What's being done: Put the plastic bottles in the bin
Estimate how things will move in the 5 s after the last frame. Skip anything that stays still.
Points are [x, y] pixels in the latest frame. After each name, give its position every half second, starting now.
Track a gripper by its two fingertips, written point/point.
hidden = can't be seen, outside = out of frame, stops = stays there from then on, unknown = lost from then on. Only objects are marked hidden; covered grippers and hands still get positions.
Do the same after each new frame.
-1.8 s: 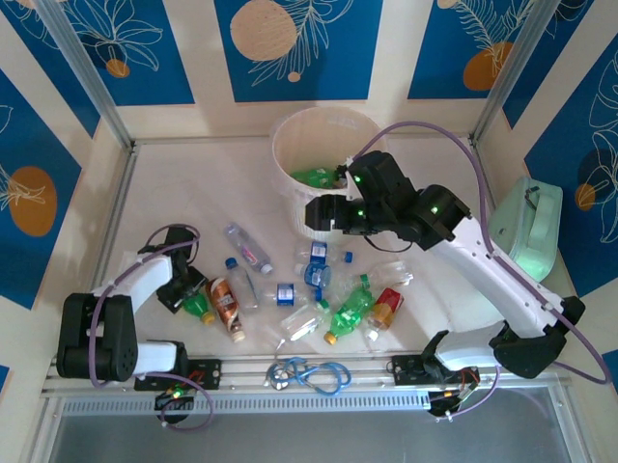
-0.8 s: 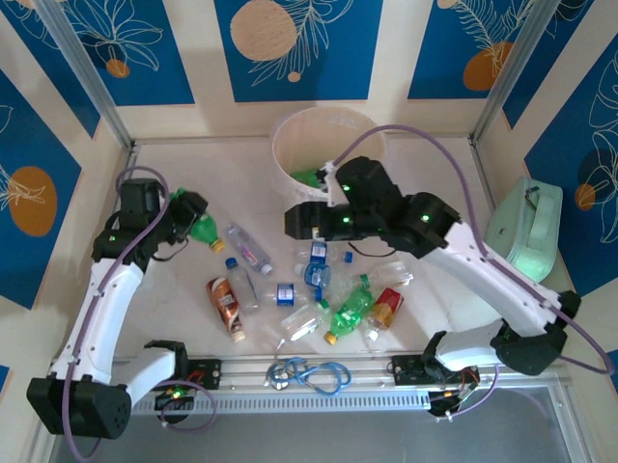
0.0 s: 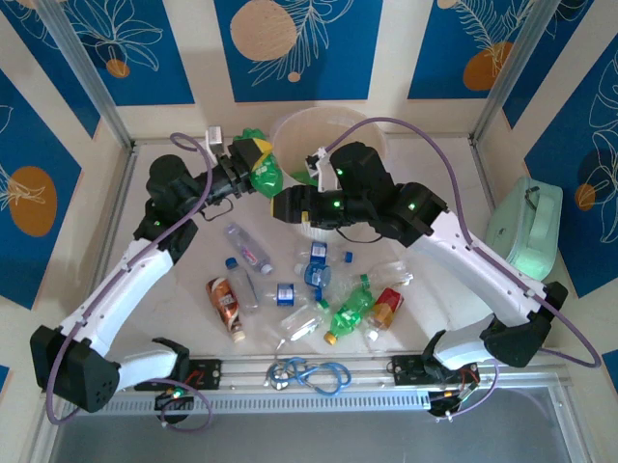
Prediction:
green bottle with yellow cap: [261, 169] [276, 169] [295, 149] [314, 128] [318, 125] hidden hidden hidden hidden hidden hidden
clear bottle with lilac label: [248, 248] [248, 248] [248, 248] [248, 248] [248, 248] [248, 248] [248, 248] [248, 248] [253, 245] [263, 238] [264, 237]
robot's left gripper: [272, 161]/[271, 147] [290, 164]/[288, 150] [293, 171]/[290, 148] [247, 162]/[268, 147] [203, 221]/[236, 210] [188, 267]/[221, 255] [190, 294]/[218, 282] [200, 296]/[227, 285] [204, 300]/[229, 289] [207, 301]/[229, 291] [202, 291]/[222, 281]
robot's right gripper: [273, 209]/[294, 213] [284, 205]/[297, 208] [286, 206]/[294, 209] [317, 173]/[325, 175] [320, 155]/[329, 157] [312, 140]/[339, 143] [304, 207]/[328, 202] [292, 252]/[316, 246] [286, 251]/[310, 246] [286, 249]/[310, 245] [281, 243]/[305, 239]

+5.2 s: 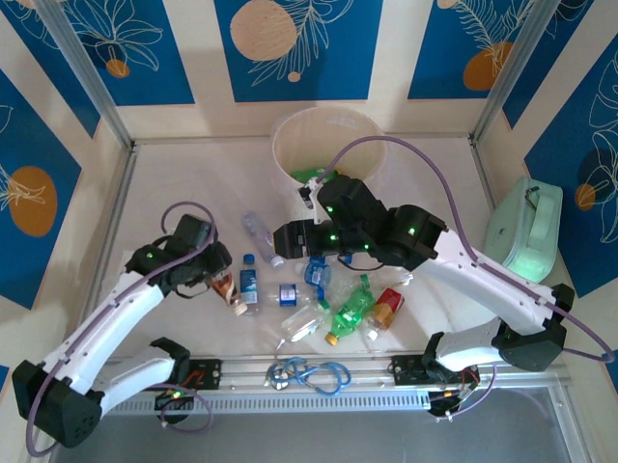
brown coffee bottle: [222, 284] [248, 242] [260, 229] [263, 224] [265, 220] [267, 215] [306, 161] [329, 136] [333, 138] [327, 180] [333, 179]
robot's left gripper: [203, 269]/[222, 258] [239, 225]/[251, 212] [252, 216]/[259, 202] [259, 212]/[262, 198] [262, 214]/[265, 198] [233, 210]/[252, 191] [214, 234]/[240, 218] [217, 244]/[244, 230] [218, 251]/[245, 237] [202, 264]/[233, 248] [192, 281]/[221, 267]
robot's right gripper: [277, 242]/[300, 238] [254, 249]/[276, 244] [275, 257]/[297, 254] [277, 256]/[295, 255] [277, 256]/[287, 256] [282, 243]/[291, 242] [326, 179]/[337, 180] [339, 169]/[349, 170] [340, 167]/[353, 169] [332, 156]/[359, 158] [298, 231]/[322, 221]

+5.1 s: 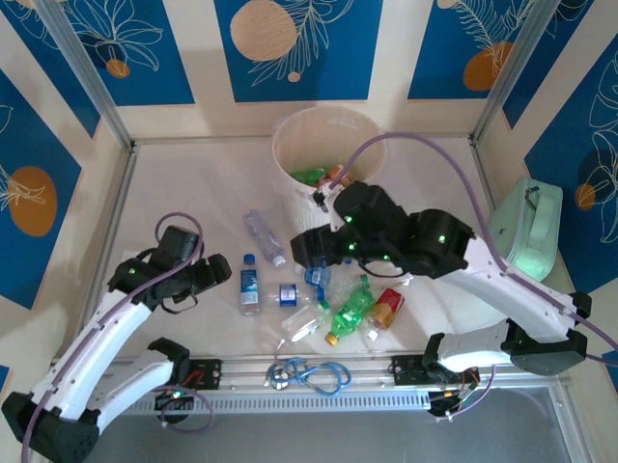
robot's left gripper: [194, 285]/[223, 271] [214, 288]/[243, 276] [228, 285]/[258, 279] [233, 288]/[261, 283] [232, 288]/[255, 283] [223, 277]/[244, 270] [235, 252]/[248, 238] [214, 274]/[241, 260] [226, 277]/[256, 269] [223, 280]/[247, 276] [221, 280]/[249, 275]
robot's right gripper: [296, 245]/[320, 235] [289, 265]/[313, 257] [283, 265]/[307, 258] [280, 268]/[304, 261] [281, 267]/[303, 262] [282, 262]/[303, 258] [249, 267]/[274, 258] [268, 263]/[294, 259] [272, 262]/[298, 259] [276, 244]/[302, 244] [279, 238]/[305, 239]

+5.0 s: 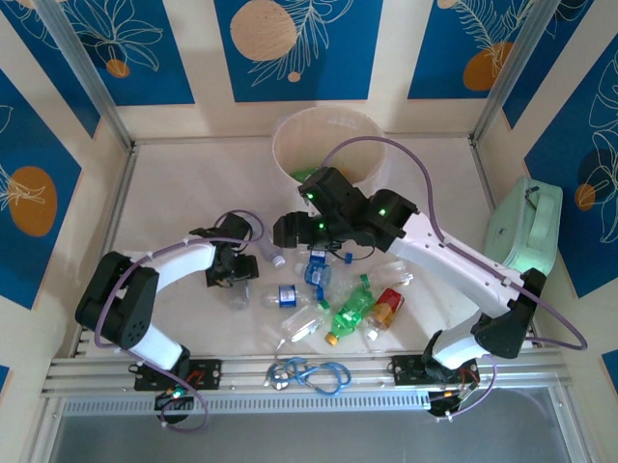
clear water bottle with blue cap: [239, 280] [234, 282] [229, 276] [226, 284] [226, 286] [229, 285] [232, 283] [239, 281] [245, 277] [248, 264] [253, 242]
robot's left gripper: [221, 280]/[249, 275] [222, 277]/[242, 273] [214, 273]/[234, 268] [209, 273]/[238, 266] [212, 281]/[242, 276] [217, 279]/[238, 274] [216, 275]/[235, 267] [214, 279]/[242, 268] [223, 279]/[247, 269] [228, 274]/[245, 266] [246, 228]/[257, 215]
robot's right gripper: [279, 238]/[305, 239] [275, 244]/[298, 244] [267, 259]/[291, 256] [272, 266]/[297, 262] [272, 262]/[298, 259] [266, 270]/[287, 266] [255, 283]/[276, 277] [255, 283]/[278, 277] [258, 284]/[281, 277] [263, 286]/[286, 280] [267, 250]/[295, 250]

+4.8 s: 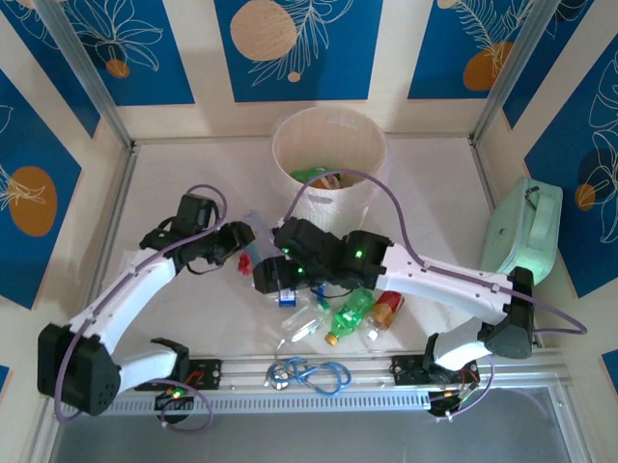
clear water bottle with blue cap: [250, 257] [258, 219] [264, 189] [265, 187] [266, 186] [315, 139] [335, 130] [341, 157] [345, 176] stops
robot's left gripper: [237, 250]/[252, 239] [263, 196]/[265, 183] [269, 181]/[264, 168] [269, 178]/[261, 166] [271, 188]/[261, 167] [221, 178]/[237, 161] [223, 235]/[252, 226] [219, 237]/[250, 229] [223, 236]/[254, 229] [210, 227]/[244, 220] [212, 221]/[244, 212]
robot's right gripper: [261, 278]/[287, 272] [274, 229]/[297, 232] [265, 220]/[286, 226] [260, 207]/[274, 213] [263, 207]/[273, 211] [308, 151]/[323, 156] [324, 148]/[341, 153] [328, 146]/[353, 152] [317, 192]/[344, 189] [342, 240]/[368, 236] [358, 244]/[385, 242]

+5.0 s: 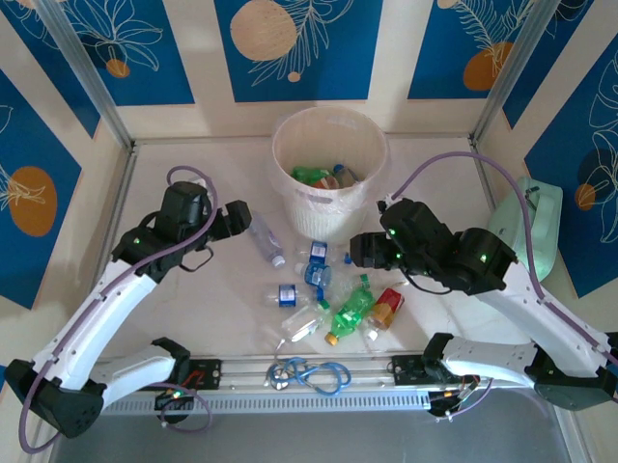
bottle with red and gold label: [384, 312] [384, 312] [384, 312] [385, 311] [386, 311] [387, 310] [387, 305] [368, 224] [347, 161] [317, 170] [300, 175]
robot's left gripper: [212, 221]/[244, 211] [229, 233]/[258, 226] [230, 245]/[258, 237] [236, 245]/[262, 237] [238, 244]/[264, 236] [238, 248]/[264, 240] [237, 249]/[263, 240] [235, 250]/[261, 240] [233, 255]/[261, 245] [233, 255]/[261, 245] [227, 253]/[256, 243]
robot's right gripper: [357, 244]/[385, 242] [395, 266]/[421, 275] [391, 297]/[418, 309] [380, 299]/[406, 312] [383, 299]/[407, 312] [383, 298]/[403, 308] [386, 292]/[402, 300] [384, 215]/[402, 223] [347, 133]/[365, 140] [319, 121]/[343, 132] [303, 145]/[326, 151]

